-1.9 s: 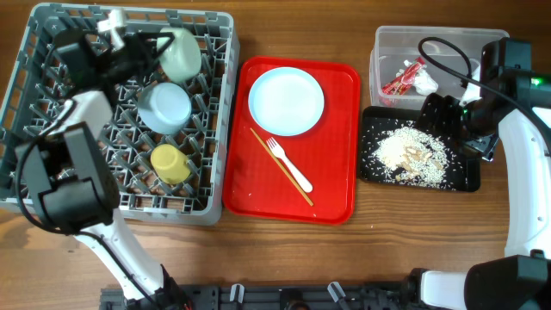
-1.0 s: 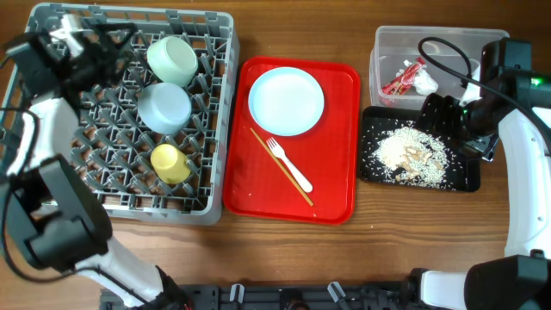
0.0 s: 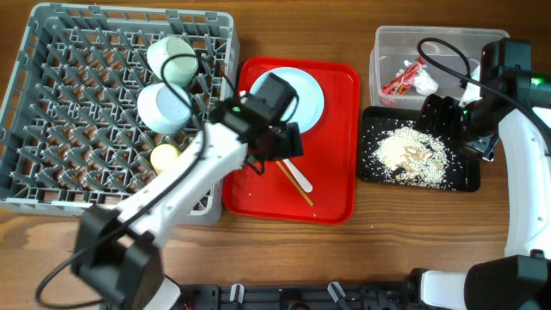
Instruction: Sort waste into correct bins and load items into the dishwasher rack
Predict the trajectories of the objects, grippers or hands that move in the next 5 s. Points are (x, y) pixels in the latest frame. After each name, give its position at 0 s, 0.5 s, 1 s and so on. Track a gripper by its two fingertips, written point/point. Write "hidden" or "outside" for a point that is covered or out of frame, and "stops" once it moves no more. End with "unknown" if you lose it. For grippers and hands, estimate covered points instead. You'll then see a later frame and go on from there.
wooden chopstick: (282, 166) (282, 166) (282, 166) (277, 170) (274, 173) (272, 172) (264, 159) (227, 121) (207, 110) (206, 118) (206, 118)
robot's left gripper: (252, 155)/(294, 147) (247, 175)/(285, 164) (250, 178)/(283, 168) (258, 175)/(282, 167) (267, 172)/(272, 171) (270, 171)/(270, 171) (272, 155)/(272, 155) (213, 99)/(213, 99) (205, 100)/(207, 100) (205, 91)/(227, 92) (271, 135)/(295, 131)

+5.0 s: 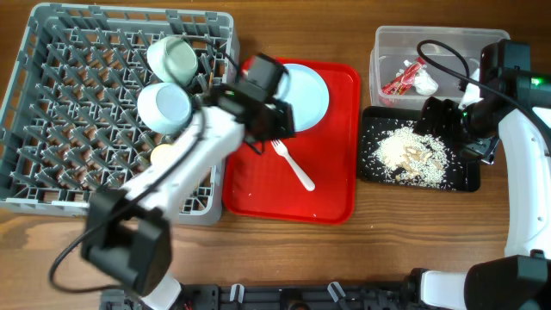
white plastic fork: (292, 163) (292, 163) (292, 163) (291, 163) (289, 165) (286, 167) (279, 158) (214, 111) (215, 113) (215, 115) hidden
robot's left gripper: (271, 135)/(295, 131) (280, 162)/(302, 156) (281, 161)/(296, 156) (286, 160)/(293, 158) (286, 162)/(289, 161) (286, 163)/(286, 163) (277, 150)/(277, 150) (210, 98)/(210, 98) (205, 103)/(208, 103) (214, 90)/(238, 92) (297, 107)/(320, 124)

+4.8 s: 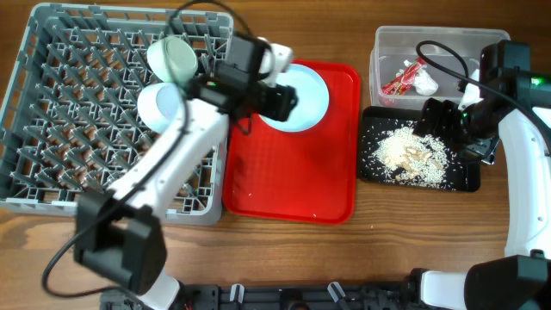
light blue plate: (291, 97) (291, 97) (283, 102) (274, 108) (272, 99) (253, 87) (233, 76) (218, 68) (219, 77) stops
robot's left gripper: (276, 92)/(301, 103) (300, 119)/(319, 135) (306, 133)/(306, 133) (303, 132)/(303, 132) (309, 111)/(309, 111) (291, 79)/(291, 79) (239, 49)/(239, 49) (226, 54)/(226, 54) (191, 52)/(205, 46) (154, 108)/(194, 96) (146, 134)/(189, 122)
robot's right gripper: (415, 132)/(459, 152) (415, 132)/(459, 152) (415, 132)/(459, 152) (415, 132)/(459, 152) (415, 132)/(459, 152) (415, 132)/(459, 152) (415, 132)/(459, 152) (415, 132)/(459, 152) (412, 124)/(455, 142) (377, 75)/(420, 80) (381, 101)/(424, 107)

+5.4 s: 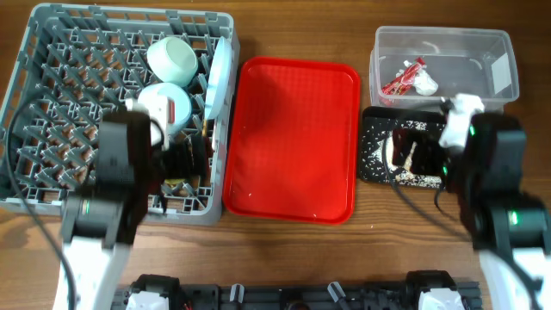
robot's left gripper: (159, 141)/(206, 140) (151, 162)/(200, 164) (151, 163)/(200, 164) (151, 163)/(200, 165) (151, 163)/(200, 165) (151, 163)/(200, 165) (151, 163)/(200, 165) (151, 165)/(200, 166) (149, 166)/(195, 167) (144, 155)/(191, 159) (151, 163)/(196, 166)
robot's right gripper: (395, 131)/(442, 136) (407, 141)/(457, 147) (403, 142)/(452, 149) (417, 145)/(467, 147) (410, 149)/(458, 148) (392, 158)/(438, 156) stops

